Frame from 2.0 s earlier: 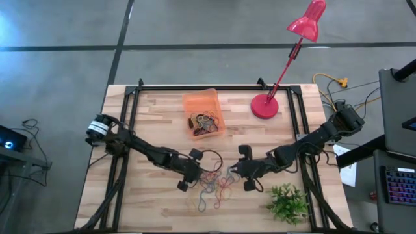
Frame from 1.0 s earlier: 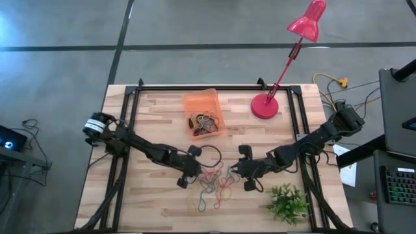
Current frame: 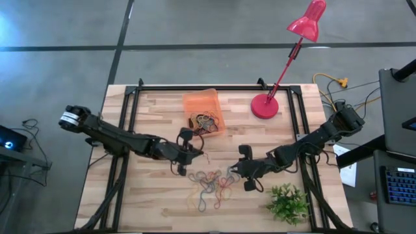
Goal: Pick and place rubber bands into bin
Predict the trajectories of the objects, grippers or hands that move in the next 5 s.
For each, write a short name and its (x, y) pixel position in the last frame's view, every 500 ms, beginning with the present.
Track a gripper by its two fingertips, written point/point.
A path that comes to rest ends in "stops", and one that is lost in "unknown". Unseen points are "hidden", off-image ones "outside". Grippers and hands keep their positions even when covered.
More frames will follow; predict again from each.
red rubber band: (207, 159) (207, 135) (204, 119) (202, 118) (201, 121) stops
blue-green rubber band: (232, 175) (232, 175) (232, 175) (232, 175) (232, 175) (232, 175) (232, 175) (231, 175) (230, 175) (228, 172) (225, 168)
robot's left gripper: (203, 151)/(203, 151) (203, 127)/(203, 127) (199, 111)/(199, 111) (197, 107)/(197, 107) (199, 110)/(199, 114) (200, 125)/(201, 131) (197, 139)/(197, 146) (195, 140)/(195, 147) (196, 140)/(196, 147) (196, 142)/(195, 148) (195, 145)/(195, 152)

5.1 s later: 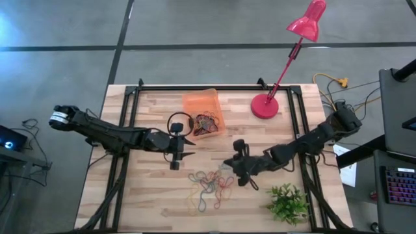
blue-green rubber band: (225, 168) (215, 136) (212, 121) (209, 120) stops
robot's left gripper: (195, 145)/(195, 152) (194, 146)/(194, 152) (192, 147)/(191, 154) (187, 147)/(187, 154) (185, 146)/(185, 153) stops
robot's right gripper: (224, 161)/(224, 161) (213, 130)/(213, 130) (212, 111)/(212, 110) (208, 114)/(208, 114) (206, 116)/(207, 112) (216, 148)/(215, 142) (225, 183)/(223, 178) (226, 186)/(225, 183) (223, 186)/(221, 183) (222, 183)/(221, 178) (221, 180)/(220, 175)

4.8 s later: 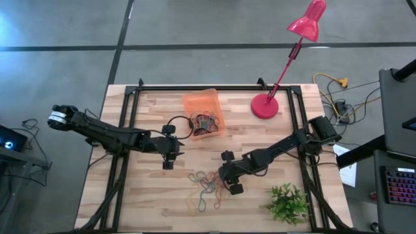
red rubber band: (219, 193) (219, 193) (219, 193) (219, 192) (220, 183) (218, 160) (214, 129) (211, 112) (209, 117) (207, 119) (207, 120)
robot's right gripper: (221, 180)/(220, 175) (222, 180)/(221, 175) (220, 184)/(219, 179) (220, 181)/(220, 181) (223, 169)/(223, 169) (220, 152)/(220, 152) (214, 120)/(214, 120) (212, 102)/(212, 102) (208, 109)/(208, 109) (207, 121)/(207, 116) (221, 170)/(219, 165)

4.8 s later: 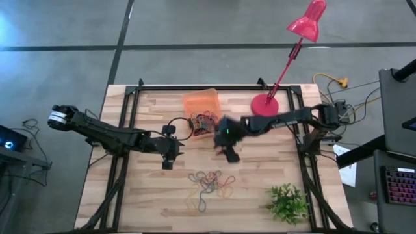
red rubber band: (224, 182) (224, 182) (224, 182) (224, 182) (224, 182) (224, 182) (222, 177) (219, 163) (216, 133) (212, 120) (211, 120)
robot's right gripper: (216, 155)/(214, 150) (222, 180)/(221, 176) (221, 185)/(220, 182) (221, 189)/(219, 184) (222, 184)/(221, 181) (222, 181)/(222, 181) (222, 168)/(222, 168) (221, 151)/(221, 151) (217, 122)/(217, 122) (213, 110)/(213, 110) (208, 118)/(209, 114)

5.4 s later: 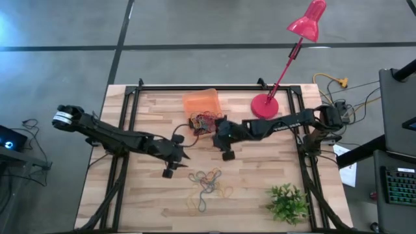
green rubber band: (198, 177) (198, 177) (198, 177) (198, 177) (198, 177) (198, 172) (199, 162) (201, 138) (203, 125) (204, 123) (205, 121)
robot's left gripper: (190, 159)/(188, 165) (194, 175)/(191, 181) (195, 176)/(193, 181) (196, 177)/(194, 183) (195, 175)/(195, 176) (196, 166)/(196, 166) (198, 159)/(198, 159) (195, 134)/(195, 134) (199, 113)/(199, 113) (201, 112)/(202, 117) (203, 146)/(202, 154)
robot's right gripper: (212, 146)/(211, 140) (221, 167)/(219, 163) (227, 179)/(226, 175) (231, 181)/(230, 178) (231, 182)/(231, 179) (231, 180)/(230, 178) stops

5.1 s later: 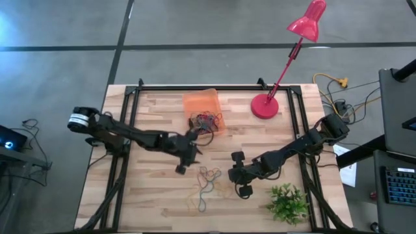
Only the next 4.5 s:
red rubber band: (205, 177) (205, 177) (205, 177) (205, 177) (206, 176) (207, 162) (208, 136) (208, 124) stops
robot's left gripper: (203, 153)/(201, 160) (203, 167)/(201, 174) (204, 170)/(202, 177) (204, 171)/(203, 175) (204, 172)/(204, 172) (207, 162)/(207, 162) (204, 130)/(204, 130) (200, 118)/(200, 119) (200, 128)/(201, 134) (194, 137)/(195, 143)
robot's right gripper: (230, 177)/(230, 175) (230, 177)/(230, 174) (231, 176)/(230, 173) (231, 176)/(230, 174) (231, 176)/(230, 174) (231, 176)/(231, 173) (231, 176)/(231, 173) (230, 176)/(230, 174) (221, 180)/(221, 177) (212, 177)/(211, 175)

